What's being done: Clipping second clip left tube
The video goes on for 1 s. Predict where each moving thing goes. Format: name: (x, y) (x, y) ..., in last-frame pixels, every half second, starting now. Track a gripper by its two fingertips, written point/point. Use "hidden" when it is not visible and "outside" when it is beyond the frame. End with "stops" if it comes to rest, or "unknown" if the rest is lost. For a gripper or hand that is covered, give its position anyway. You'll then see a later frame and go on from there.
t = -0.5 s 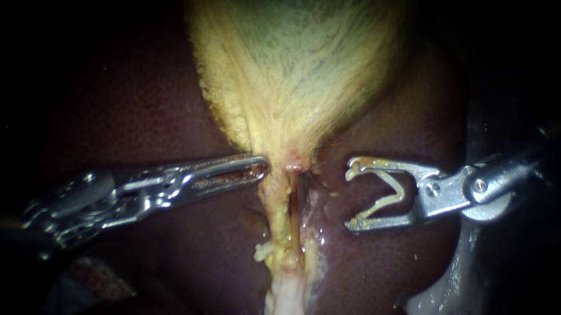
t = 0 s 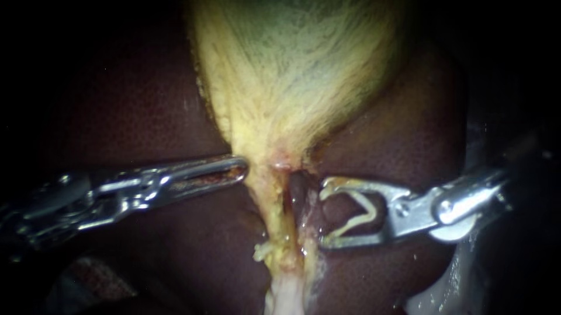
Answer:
white surgical clip: (348, 212) (301, 225) (277, 238)
left gripper: (246, 166)/(246, 171) (227, 173)/(227, 178) (224, 177)/(224, 182)
right gripper: (324, 183)/(321, 243) (282, 199)/(272, 254) (266, 212)/(251, 263)

